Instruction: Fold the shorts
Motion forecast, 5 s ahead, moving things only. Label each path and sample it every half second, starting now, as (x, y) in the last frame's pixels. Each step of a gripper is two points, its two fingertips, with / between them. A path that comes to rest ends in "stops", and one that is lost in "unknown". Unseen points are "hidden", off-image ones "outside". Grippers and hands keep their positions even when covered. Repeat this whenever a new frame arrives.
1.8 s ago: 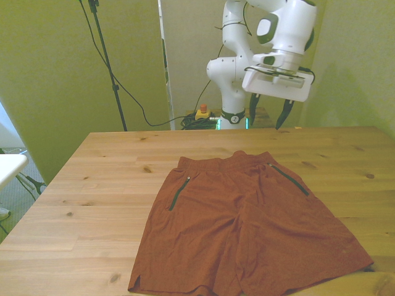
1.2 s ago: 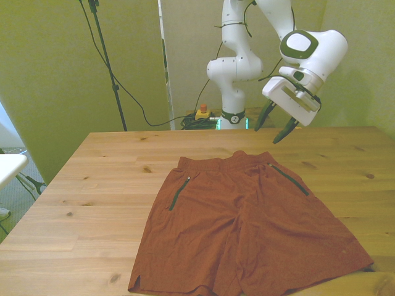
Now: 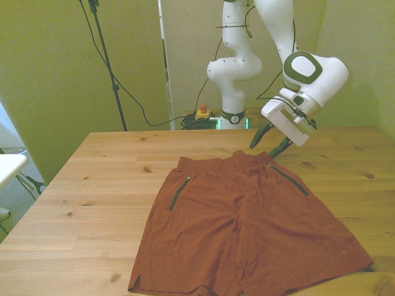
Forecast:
rust-orange shorts: (241, 229) (240, 229) (240, 229) (241, 226) (238, 223) (229, 224) (219, 224) stops
gripper: (253, 147)/(268, 158) (252, 151)/(264, 160) (258, 156)/(263, 160) (268, 150)/(269, 150) (255, 129)/(255, 129) (212, 133)/(212, 133) (187, 154)/(188, 154) (179, 153)/(189, 154) (208, 141)/(230, 149) (270, 158)/(287, 165) (272, 172)/(289, 179)

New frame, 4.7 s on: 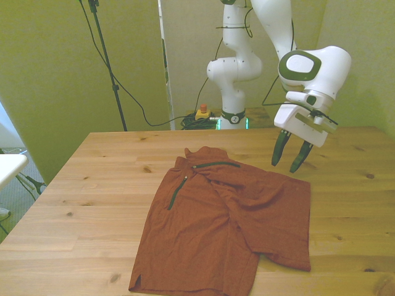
gripper: (276, 164)/(292, 170) (269, 175)/(287, 182) (276, 178)/(294, 185) (291, 184)/(309, 190) (294, 178)/(314, 184) (305, 181)/(324, 186) (292, 186)/(312, 192) (295, 190)/(312, 194) (299, 193)/(307, 195) (300, 196)/(301, 196) (263, 177)/(263, 177)

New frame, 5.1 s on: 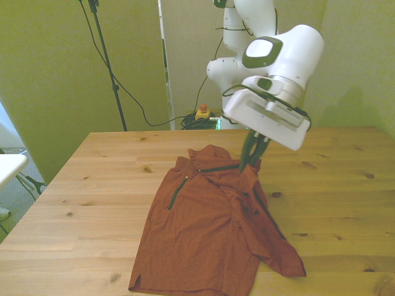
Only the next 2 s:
rust-orange shorts: (209, 229) (198, 234) (194, 234) stops
gripper: (243, 171)/(243, 171) (179, 180)/(179, 180) (145, 188)/(145, 188) (133, 204)/(139, 208) (178, 165)/(200, 171)

